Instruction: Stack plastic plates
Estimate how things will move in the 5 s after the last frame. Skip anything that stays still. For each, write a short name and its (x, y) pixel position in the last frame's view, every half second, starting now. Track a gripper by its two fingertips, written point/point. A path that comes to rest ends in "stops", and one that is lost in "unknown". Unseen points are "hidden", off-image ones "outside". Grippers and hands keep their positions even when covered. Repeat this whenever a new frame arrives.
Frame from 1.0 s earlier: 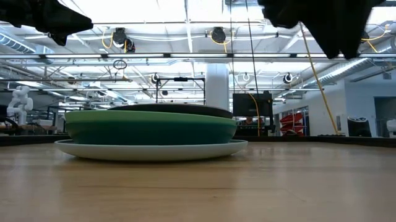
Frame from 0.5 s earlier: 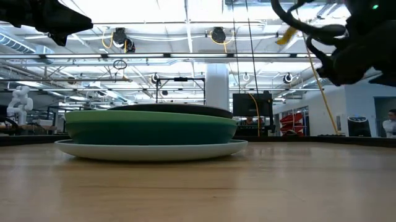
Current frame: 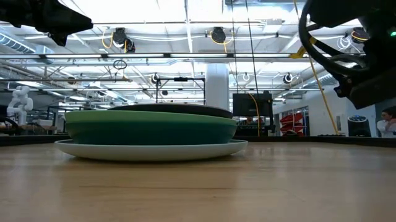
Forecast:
translucent orange plastic plate: hidden hidden (393, 123) (271, 72) (189, 26) hidden hidden hidden hidden hidden hidden
robot's left gripper: (93, 26)/(91, 22) (93, 26)/(91, 22) (93, 26)/(91, 22) (93, 26)/(91, 22) (93, 25)/(91, 21) (93, 25)/(92, 21) (93, 25)/(91, 21) (93, 25)/(91, 21) (93, 30)/(91, 26) (91, 39)/(90, 35) (98, 63)/(97, 60)
robot's right gripper: outside outside outside (265, 48)/(265, 48) outside (183, 26)/(183, 26) (189, 75)/(188, 75) (188, 77)/(190, 78) (197, 55)/(197, 55) (231, 31)/(229, 35) (277, 39)/(274, 42)

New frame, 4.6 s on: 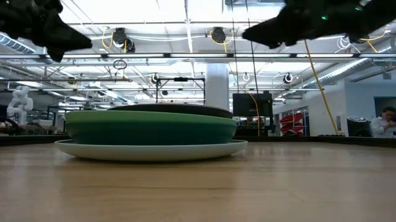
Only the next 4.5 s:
robot's left gripper: (92, 44)/(91, 40) (98, 63)/(97, 60) (94, 40)/(92, 37) (96, 53)/(93, 49) (97, 55)/(95, 52) stops
robot's right gripper: (242, 31)/(240, 34) (284, 41)/(281, 45) (302, 24)/(298, 29) (326, 4)/(319, 7) (318, 23)/(315, 24) (310, 54)/(307, 55) stops

